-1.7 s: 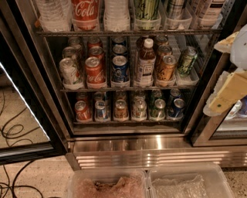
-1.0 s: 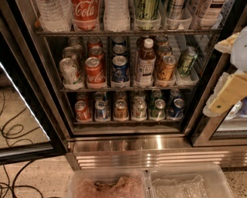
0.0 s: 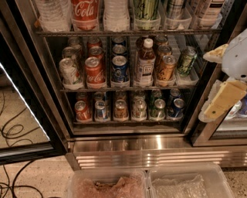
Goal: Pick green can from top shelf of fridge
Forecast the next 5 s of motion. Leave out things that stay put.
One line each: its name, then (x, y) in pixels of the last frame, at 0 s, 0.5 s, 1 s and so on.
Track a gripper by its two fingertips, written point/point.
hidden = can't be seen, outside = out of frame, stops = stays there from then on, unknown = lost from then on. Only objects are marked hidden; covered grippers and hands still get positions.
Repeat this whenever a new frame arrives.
robot gripper with yellow fingers: (202, 119)/(204, 56) (181, 125)/(204, 71) (161, 132)/(203, 86) (159, 137)/(204, 97) (154, 141)/(204, 103) (147, 144)/(202, 110) (143, 144)/(200, 113) (143, 137)/(202, 112) (151, 130)/(211, 110) (160, 126)/(221, 107) (167, 118)/(230, 101)

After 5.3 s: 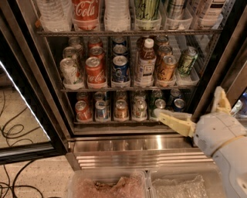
robot gripper with yellow fingers: (155, 112)/(219, 88) (154, 111)/(218, 87) (151, 109)/(214, 86) (147, 104)/(209, 80) (149, 105)/(211, 77) (149, 103)/(211, 67) (149, 102)/(211, 64) (143, 96)/(205, 49) (136, 86)/(197, 35) (127, 78)/(190, 29) (127, 75)/(191, 30)

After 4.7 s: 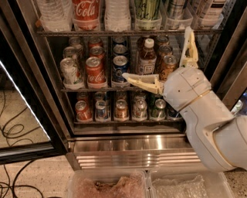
robot gripper with yellow fingers: (123, 75)/(188, 28) (128, 74)/(193, 32) (126, 70)/(191, 31) (121, 61)/(187, 26) (115, 48)/(182, 15) (115, 48)/(183, 17) (116, 44)/(184, 13) (117, 38)/(185, 9) (120, 36)/(188, 10) (122, 27)/(178, 6) (125, 19)/(168, 1)

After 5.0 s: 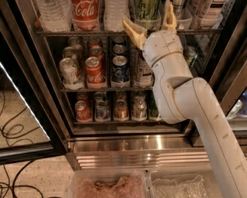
robot gripper with yellow fingers: (125, 19)/(168, 1) (125, 13)/(168, 1) (126, 8)/(168, 0) (129, 6)/(167, 0) (129, 4)/(165, 0) (128, 2)/(164, 0) (129, 0)/(163, 0) (129, 0)/(163, 0) (130, 0)/(162, 0) stops

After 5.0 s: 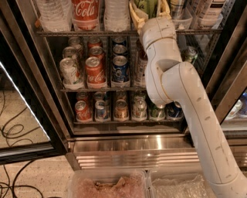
green LaCroix can: (147, 11) (147, 10) (147, 6) (147, 3) (149, 2) (149, 2) (149, 1) (154, 3) (158, 11) (161, 25) (155, 41)
robot gripper with yellow fingers: (131, 0)/(161, 0) (131, 0)/(160, 0) (130, 0)/(160, 0) (131, 0)/(161, 0) (132, 0)/(163, 0) (132, 0)/(163, 0) (132, 0)/(163, 0) (135, 0)/(169, 0) (140, 7)/(174, 2) (143, 21)/(178, 11) (137, 38)/(172, 28)

